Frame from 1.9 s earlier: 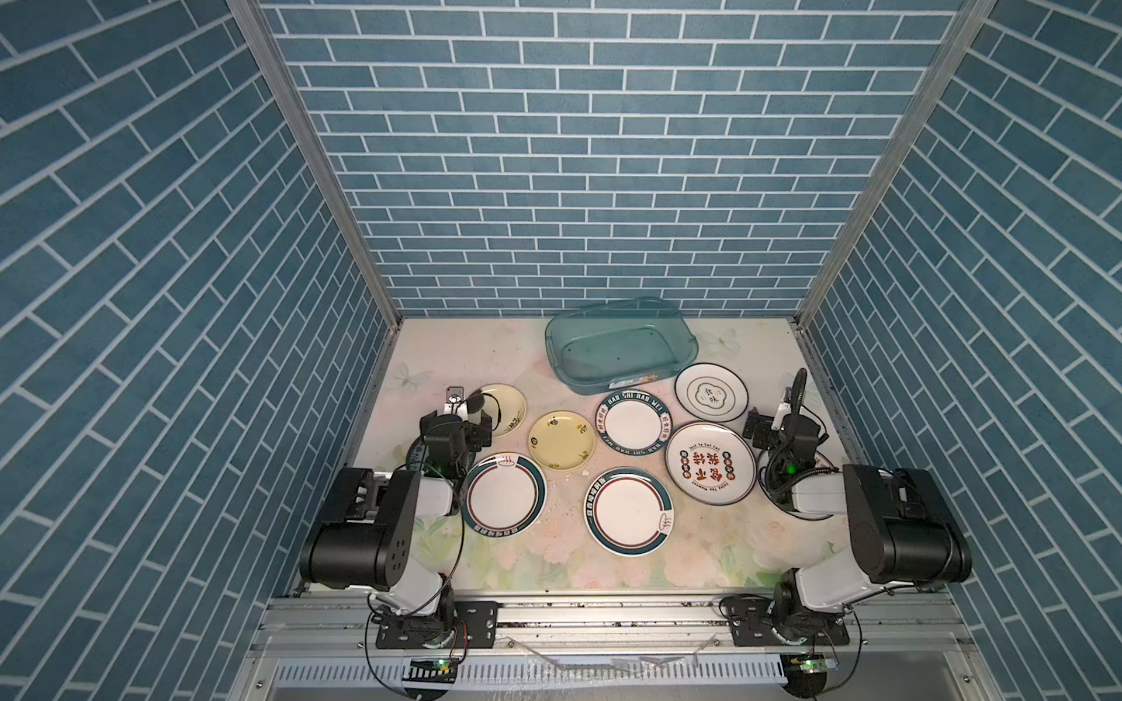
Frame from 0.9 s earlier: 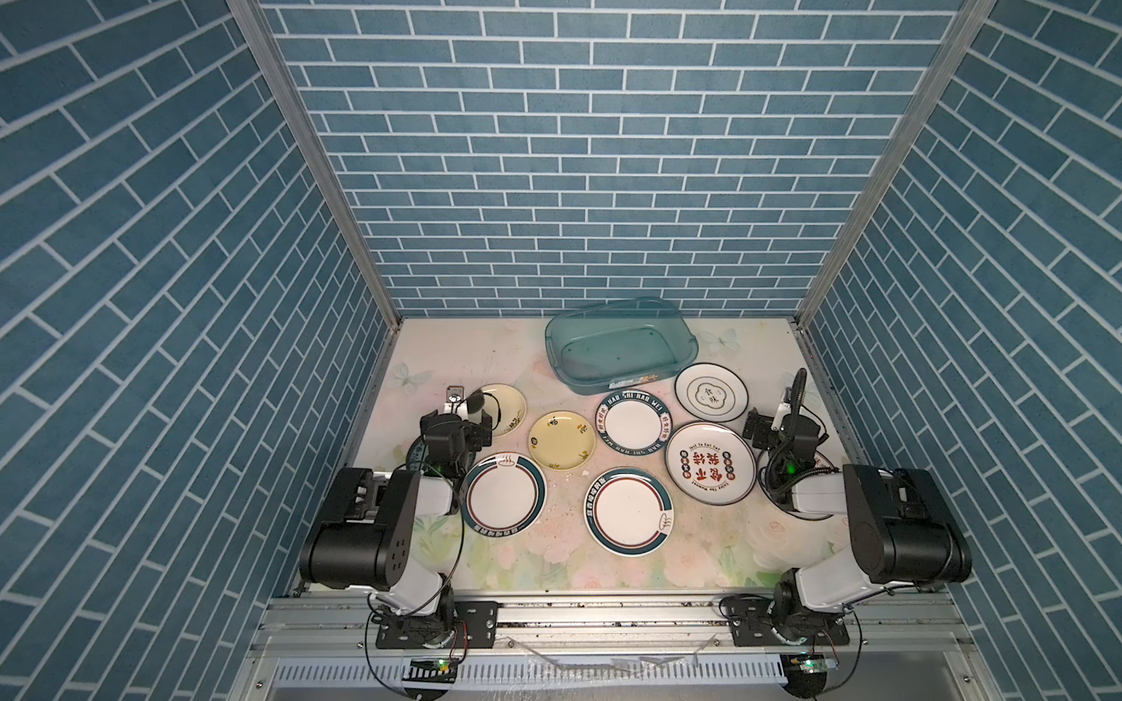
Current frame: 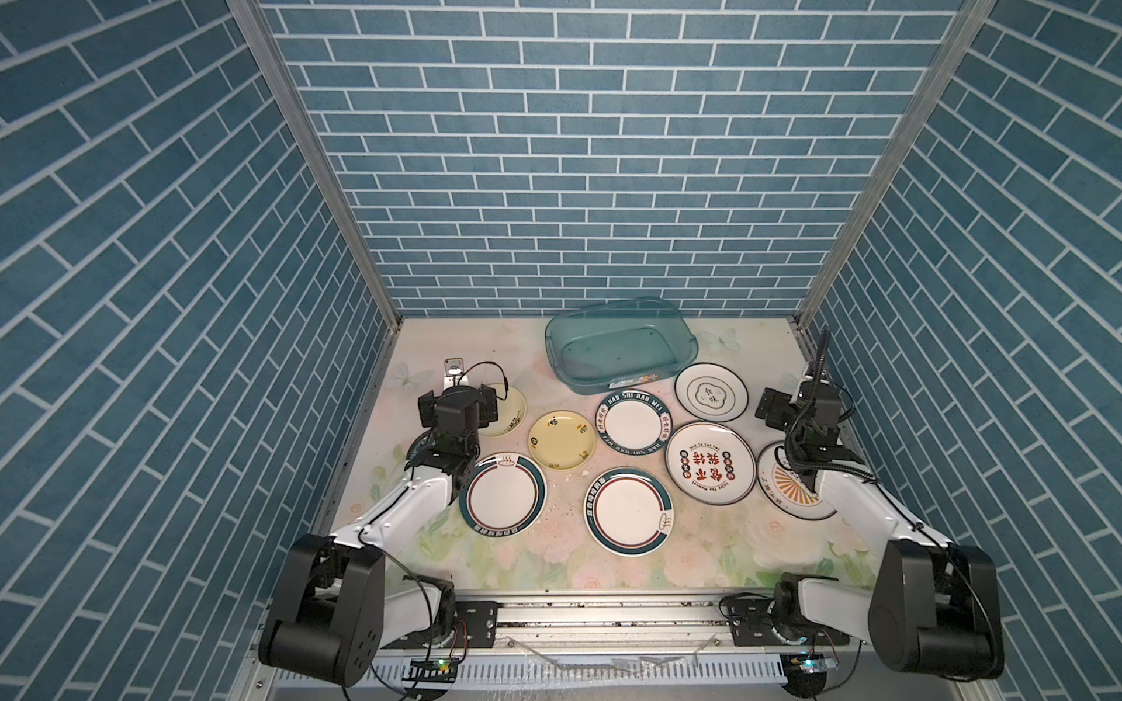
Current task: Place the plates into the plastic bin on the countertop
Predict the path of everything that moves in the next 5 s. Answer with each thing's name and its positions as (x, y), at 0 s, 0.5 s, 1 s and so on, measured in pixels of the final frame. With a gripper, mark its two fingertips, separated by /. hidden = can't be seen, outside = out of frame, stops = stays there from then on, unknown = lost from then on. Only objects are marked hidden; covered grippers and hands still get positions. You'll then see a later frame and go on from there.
white plate with red characters: (710, 463) (710, 463) (710, 463) (710, 463) (710, 463) (710, 463) (710, 463) (712, 459) (715, 450) (712, 424) (685, 424)
left gripper: (438, 396)/(484, 396) (482, 404)/(522, 407) (541, 419)/(560, 436) (558, 421)/(573, 442) (564, 421)/(578, 442) (566, 421)/(580, 442) (568, 421)/(580, 442) (568, 421)/(580, 442) (567, 421)/(580, 442) (581, 418)/(589, 439) (614, 412)/(621, 425)
right gripper: (761, 405)/(789, 401) (747, 435)/(761, 416) (735, 477)/(746, 459) (734, 491)/(740, 476) (735, 496)/(736, 484) (736, 495)/(737, 485) (738, 493)/(739, 487) (740, 488)/(742, 483) (746, 477)/(748, 472) (743, 452)/(745, 447) (720, 448)/(722, 443)

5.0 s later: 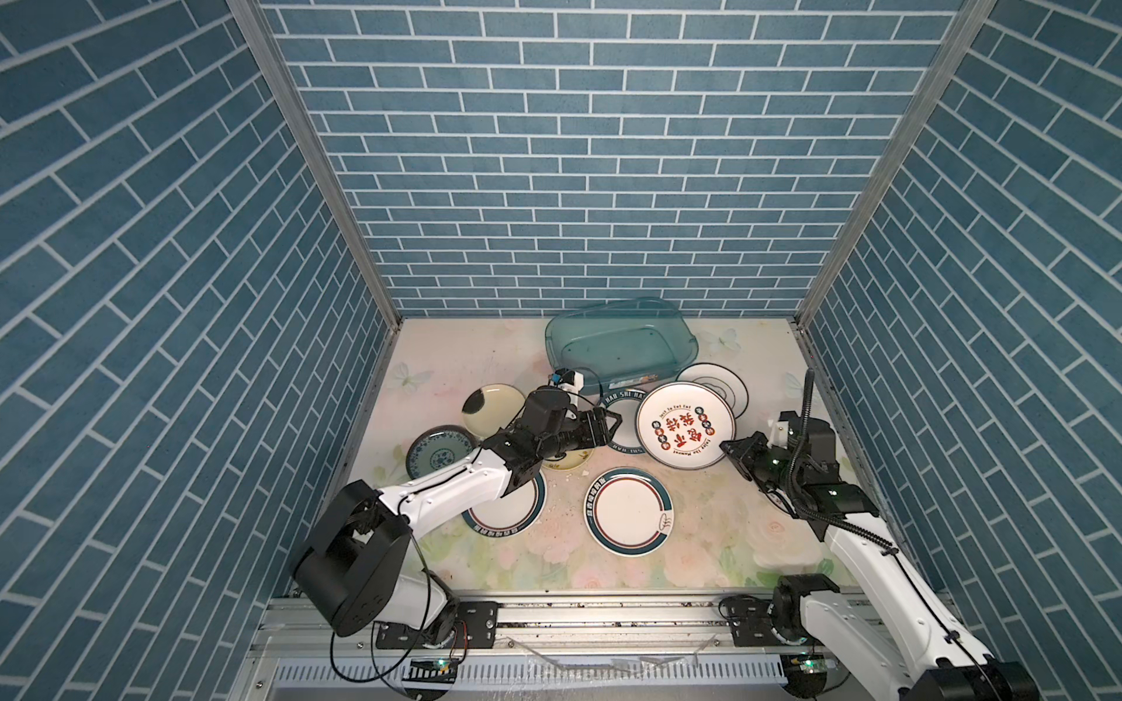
white plate with red characters: (685, 424) (680, 415) (674, 407) (651, 386) (614, 342) (598, 349) (592, 355) stops
left gripper: (614, 412)/(621, 426) (623, 409)/(628, 420) (633, 407)/(635, 415) (618, 386)/(620, 392) (586, 345)/(587, 350) (576, 344)/(577, 350) (576, 334)/(577, 346) (567, 326)/(571, 346) (541, 367)/(545, 392) (532, 406)/(533, 432) (537, 426)/(534, 450)
right gripper: (721, 449)/(722, 443) (714, 440)/(716, 434) (708, 431)/(709, 424) (714, 430)/(710, 416) (719, 436)/(712, 417) (722, 446)/(714, 426) (725, 453)/(716, 435) (721, 458)/(710, 440) (703, 467)/(692, 451) (689, 481)/(679, 467) (679, 497)/(672, 483)

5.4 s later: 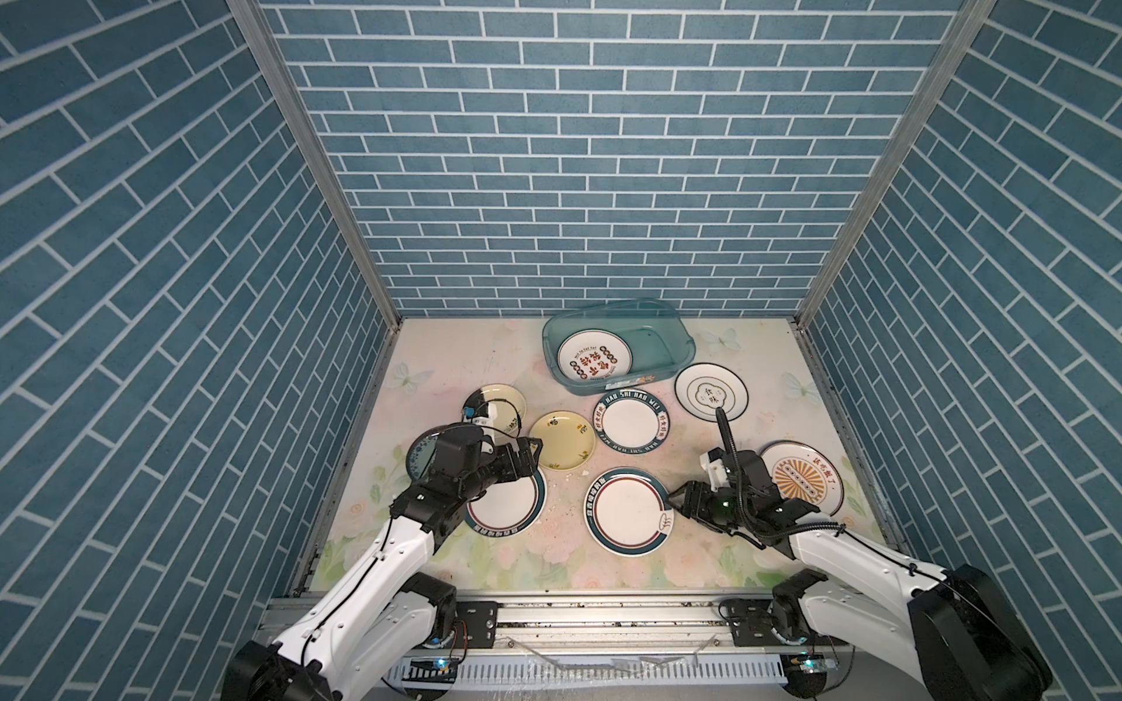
plate with green and red rim: (628, 512) (626, 510) (635, 498) (636, 466) (633, 408) (638, 365) (638, 340) (631, 335) (626, 345) (601, 345) (594, 357)
left gripper: (540, 442)/(535, 464) (545, 442)/(538, 464) (550, 441)/(542, 463) (556, 429)/(546, 452) (560, 413)/(549, 438) (553, 420)/(543, 446) (542, 431)/(535, 457) (538, 435)/(531, 461) stops
right gripper: (671, 510)/(666, 496) (663, 508)/(663, 501) (671, 498)/(671, 492) (673, 467)/(673, 461) (669, 407)/(669, 402) (672, 366)/(672, 361) (670, 340)/(670, 335) (659, 335)/(659, 329) (652, 342)/(652, 336) (629, 340)/(629, 335) (621, 335)/(626, 317)

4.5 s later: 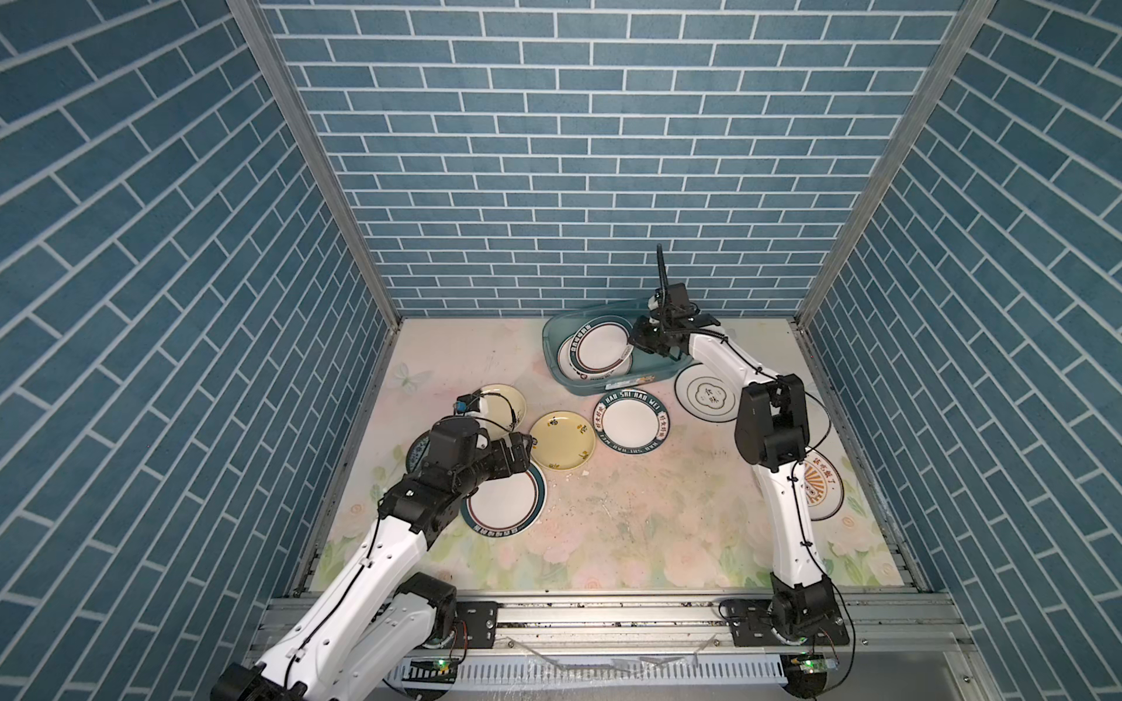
left gripper: (533, 436)/(528, 463) (533, 438)/(528, 463) (514, 443)/(515, 470) (502, 469)/(504, 489) (491, 494)/(493, 508) (487, 500)/(489, 513) (486, 500)/(487, 513) (483, 501)/(484, 510) (481, 501)/(483, 509) (479, 501)/(481, 508) (472, 505)/(473, 511)
right gripper: (629, 340)/(629, 335) (621, 335)/(626, 317) (642, 328)/(652, 308) (654, 379)/(655, 363) (666, 431)/(659, 417) (668, 441)/(659, 428) (668, 440)/(659, 428) (669, 441)/(660, 429) (671, 442)/(662, 431) (674, 443)/(665, 431) (681, 442)/(672, 428)

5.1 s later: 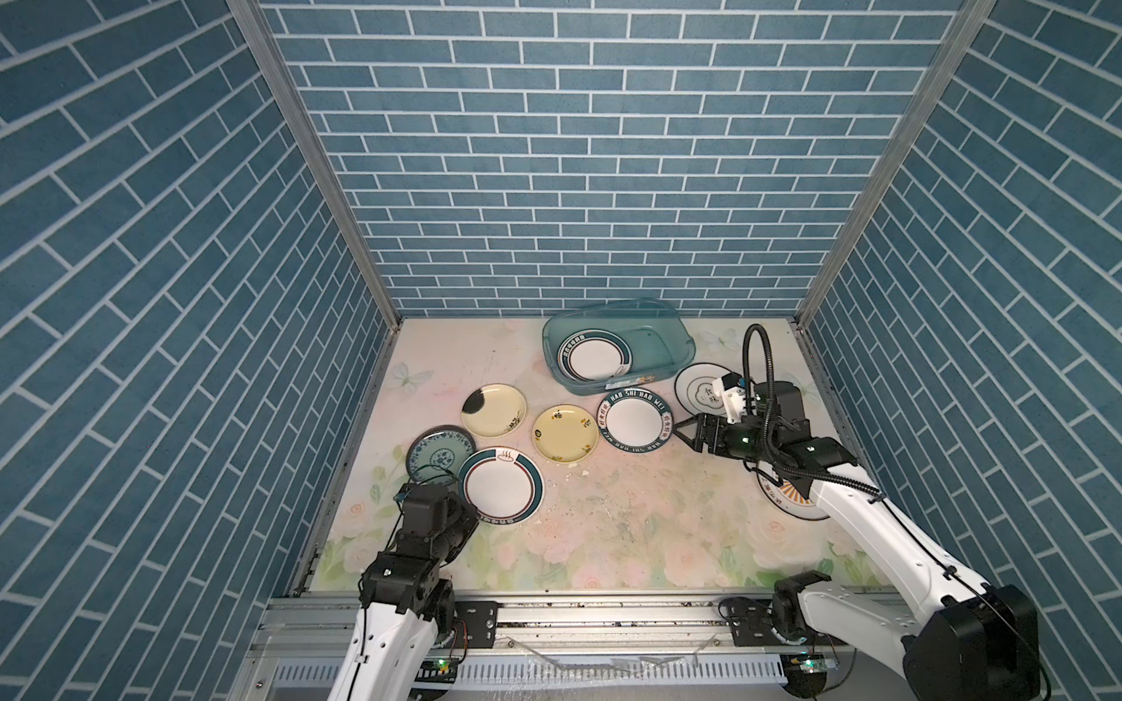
plate with green and red rim: (500, 485) (487, 487) (490, 475) (496, 458) (507, 438) (543, 398) (564, 363) (579, 349) (582, 343) (586, 348) (591, 352)
left gripper: (470, 506)/(472, 512) (459, 508)/(461, 513) (461, 498)/(462, 503) (466, 484)/(468, 489) (477, 464)/(479, 470) (508, 415)/(510, 421) (531, 375)/(533, 380) (550, 356)/(552, 361) (559, 345)/(561, 350) (564, 345)/(565, 350) (571, 343)/(570, 351)
right gripper: (682, 442)/(673, 428) (684, 440)/(675, 426) (682, 439)/(674, 425) (682, 436)/(673, 422) (682, 435)/(673, 419) (684, 429)/(673, 414) (691, 422)/(680, 407) stops

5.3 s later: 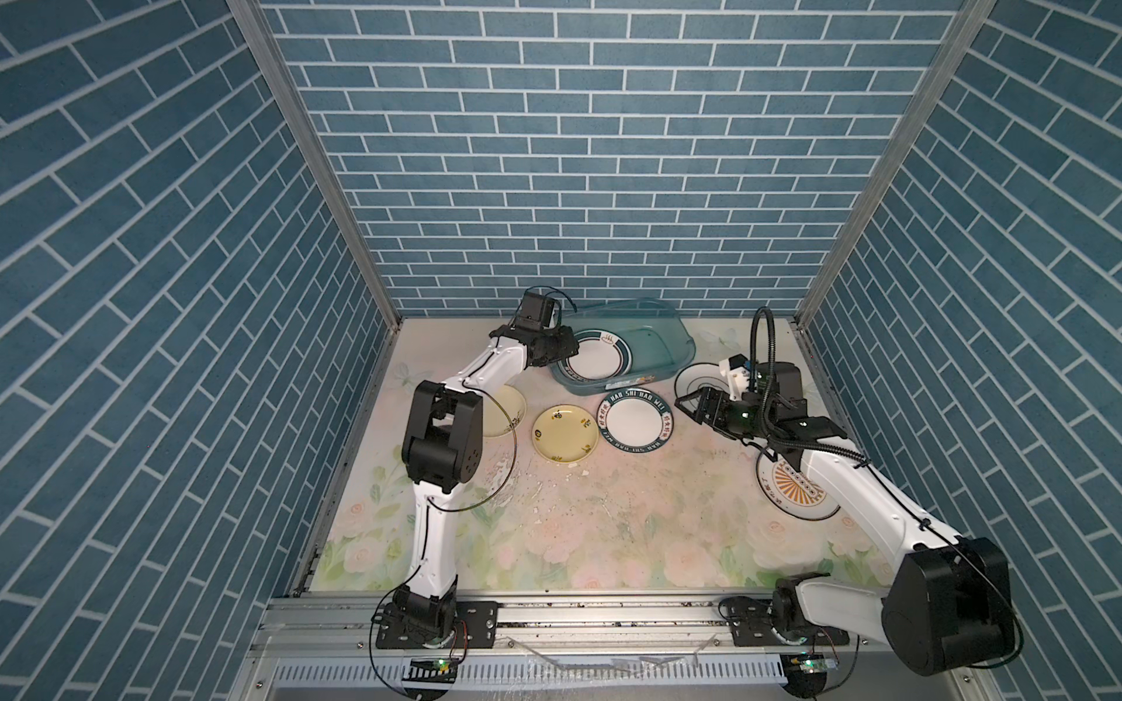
left gripper: (577, 338)/(575, 352) (569, 354)/(570, 371) (559, 372)/(562, 392) (573, 406)/(568, 428) (581, 409)/(574, 432) stops
right gripper: (685, 415)/(675, 401) (713, 439)/(711, 420) (743, 465)/(750, 441) (753, 477)/(764, 454) (743, 474)/(747, 452) (727, 467)/(723, 445) (703, 459)/(693, 440) (678, 447)/(671, 431) (664, 438)/(660, 427) (670, 437)/(669, 431) (677, 442)/(675, 436)

